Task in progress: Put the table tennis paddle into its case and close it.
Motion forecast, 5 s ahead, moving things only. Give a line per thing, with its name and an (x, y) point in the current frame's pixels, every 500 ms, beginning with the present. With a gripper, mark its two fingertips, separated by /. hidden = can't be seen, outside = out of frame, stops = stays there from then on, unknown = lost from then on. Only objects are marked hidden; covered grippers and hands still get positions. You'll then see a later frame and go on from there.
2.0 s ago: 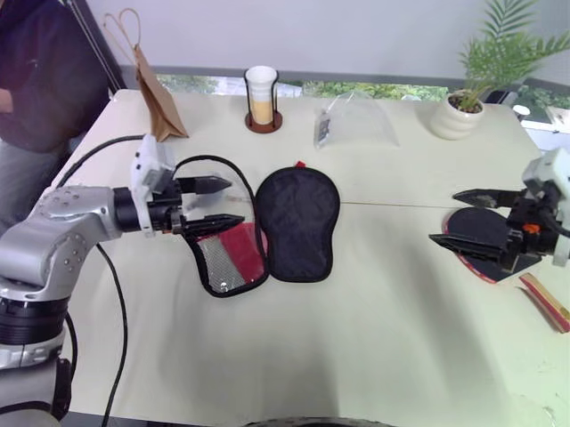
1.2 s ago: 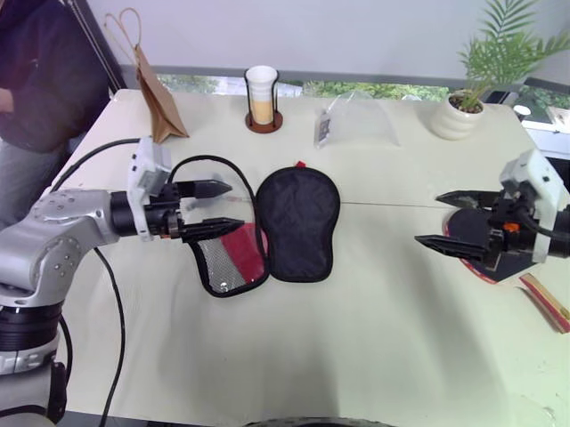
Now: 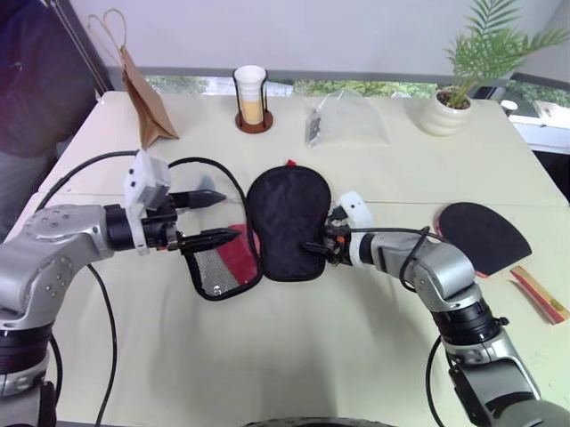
table tennis paddle: (500, 254) (500, 254) (500, 254) (500, 254) (500, 254) (500, 254) (500, 254) (416, 191) (346, 206) (343, 207) (341, 208)
red and black paddle case: (249, 224) (275, 243) (311, 238) (315, 241) stops
blue plush zipper keychain: (197, 195) (211, 206) (239, 212) (245, 211) stops
left gripper: (227, 197)/(242, 232) (225, 193)/(241, 228) (231, 193)/(247, 229) (239, 197)/(253, 232) (255, 197)/(265, 232) (259, 197)/(268, 233) (259, 197)/(268, 233) (259, 196)/(268, 232) (258, 197)/(268, 233) (248, 203)/(259, 239) (216, 220)/(226, 256)
right gripper: (315, 230)/(300, 246) (344, 241)/(339, 247) (376, 222)/(373, 228) (407, 226)/(398, 239) (533, 255)/(501, 282) (565, 286)/(530, 302) (530, 288)/(518, 294) (452, 222)/(439, 233) (374, 227)/(367, 234) (374, 216)/(360, 230) (388, 185)/(360, 208)

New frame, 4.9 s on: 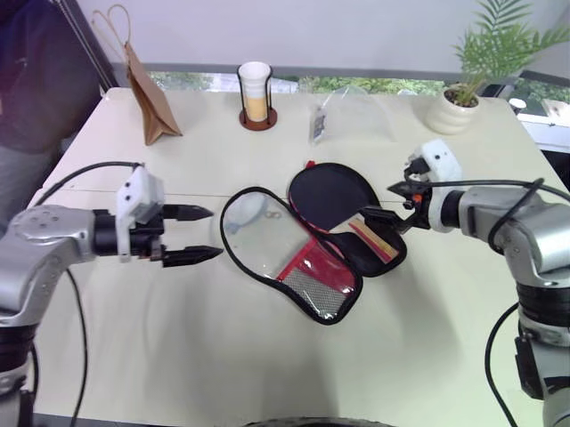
table tennis paddle: (341, 208) (341, 208) (341, 208) (341, 208) (341, 208) (341, 210) (339, 225) (332, 257) (330, 272) stops
red and black paddle case: (317, 241) (317, 241) (337, 227) (351, 219) (344, 217) (343, 219) (339, 232) (331, 265) (328, 281) stops
left gripper: (214, 213)/(224, 250) (226, 246)/(233, 281) (310, 208)/(317, 235) (345, 181)/(355, 208) (308, 167)/(317, 207) (280, 178)/(292, 216) (272, 173)/(285, 212) (269, 177)/(281, 215) (264, 185)/(274, 223) (241, 193)/(251, 228) (240, 192)/(250, 225)
right gripper: (387, 189)/(358, 210) (394, 173)/(366, 199) (442, 166)/(407, 190) (444, 194)/(411, 210) (403, 215)/(382, 226) (377, 222)/(372, 229) (371, 244)/(366, 250) (358, 286)/(353, 292) (353, 297)/(347, 304) (348, 223)/(329, 249) (317, 226)/(301, 261)

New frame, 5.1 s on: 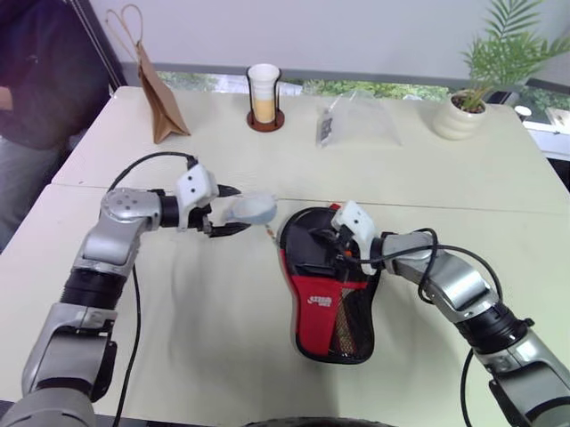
table tennis paddle: (330, 272) (333, 273) (336, 275) (337, 276) (336, 276) (336, 276) (336, 276) (336, 276) (336, 276) (338, 277) (342, 278)
red and black paddle case: (330, 282) (333, 283) (336, 284) (337, 286) (335, 286) (335, 286) (336, 286) (337, 286) (337, 286) (338, 286) (341, 287)
blue plush zipper keychain: (252, 208) (256, 206) (274, 197) (318, 180) (372, 178) (392, 190) hidden (405, 222) (410, 224) (417, 236) (427, 254)
left gripper: (241, 191)/(251, 224) (255, 191)/(264, 222) (275, 194)/(279, 206) (318, 177)/(322, 187) (373, 176)/(376, 186) (375, 187)/(381, 204) (325, 181)/(335, 210) (326, 228)/(337, 261) (339, 242)/(347, 273) (343, 245)/(351, 275) (346, 245)/(353, 276)
right gripper: (309, 231)/(295, 267) (316, 233)/(302, 268) (324, 234)/(309, 269) (324, 235)/(308, 270) (319, 237)/(304, 270) (327, 235)/(310, 266) (351, 225)/(330, 252) (404, 163)/(371, 187) (410, 203)/(388, 219) (415, 225)/(399, 237) (423, 243)/(413, 254)

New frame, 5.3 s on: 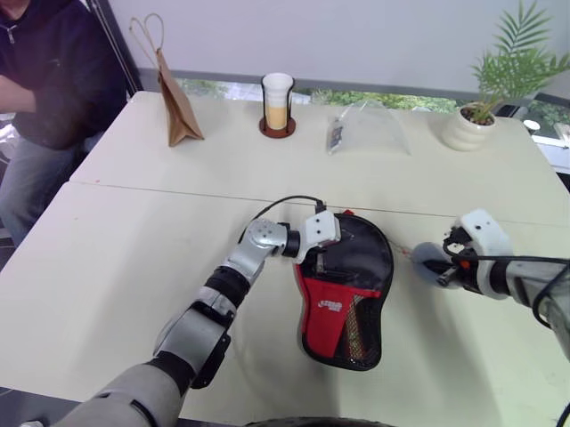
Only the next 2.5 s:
blue plush zipper keychain: (433, 264) (431, 315) (428, 352) (435, 379) (448, 366) (455, 343)
left gripper: (347, 246)/(354, 277) (348, 244)/(355, 275) (349, 243)/(356, 274) (349, 243)/(356, 274) (348, 242)/(355, 273) (341, 230)/(347, 265)
right gripper: (428, 254)/(421, 263) (426, 305)/(419, 314) (425, 345)/(418, 355) (432, 375)/(426, 386) (438, 338)/(431, 368) (441, 270)/(430, 318)

